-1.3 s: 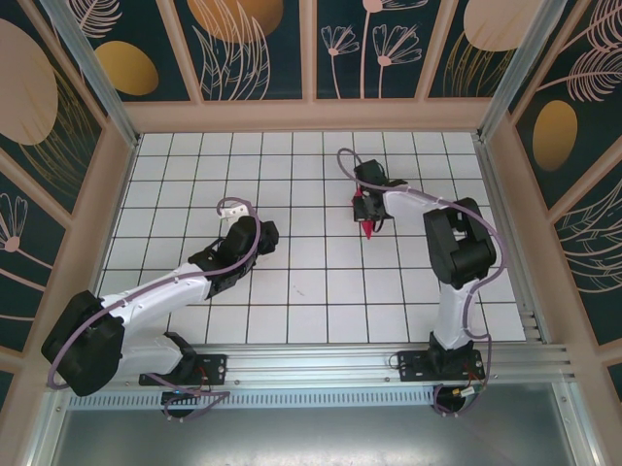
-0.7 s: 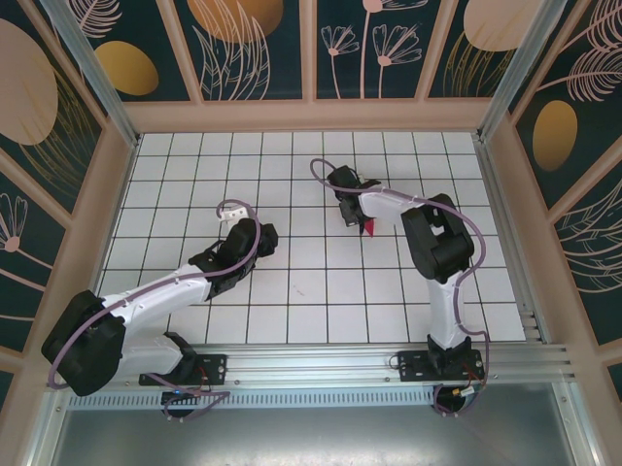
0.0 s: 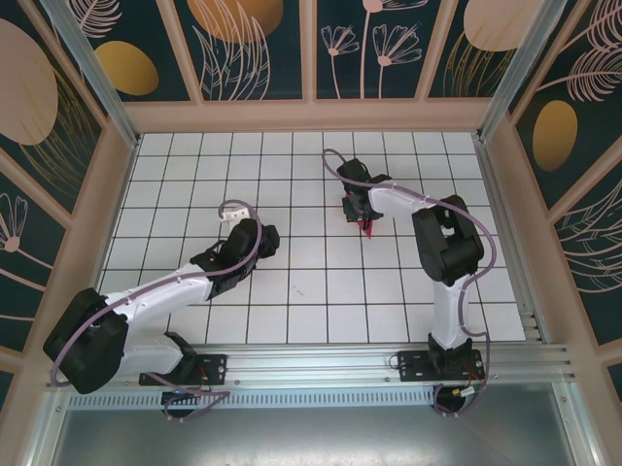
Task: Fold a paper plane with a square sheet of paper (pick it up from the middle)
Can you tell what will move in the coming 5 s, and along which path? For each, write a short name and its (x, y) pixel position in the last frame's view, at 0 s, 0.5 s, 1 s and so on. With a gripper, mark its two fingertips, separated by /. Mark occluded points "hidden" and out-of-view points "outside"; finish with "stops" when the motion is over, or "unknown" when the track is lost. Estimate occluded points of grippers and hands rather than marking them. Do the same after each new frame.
robot's left gripper: (255, 236)/(271, 231) (253, 234)/(270, 228) (253, 232)/(270, 227) (253, 233)/(271, 227) (253, 234)/(272, 228) (253, 235)/(273, 229) (254, 236)/(274, 230) (255, 235)/(275, 230) (236, 227)/(258, 219) (157, 235)/(192, 220) (160, 226)/(195, 217)
robot's right gripper: (355, 214)/(368, 212) (360, 173)/(380, 172) (378, 189)/(393, 193) (358, 187)/(370, 189) (352, 196)/(354, 196) (352, 196)/(353, 196) (352, 196)/(353, 195) (347, 193)/(359, 190) (381, 156)/(400, 156) (434, 212)/(461, 222) (417, 217)/(444, 220)

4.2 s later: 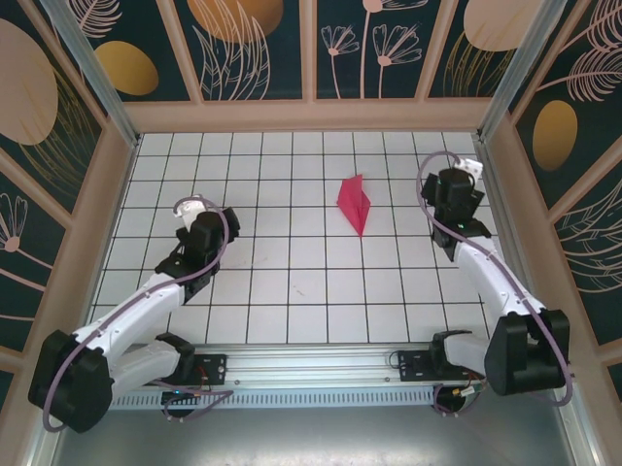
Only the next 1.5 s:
robot's left gripper: (195, 224)/(224, 212) (152, 244)/(187, 232) (162, 221)/(197, 213) (157, 217)/(192, 208)
robot's right gripper: (436, 178)/(466, 189) (423, 210)/(450, 217) (416, 212)/(448, 215) (417, 210)/(449, 214)

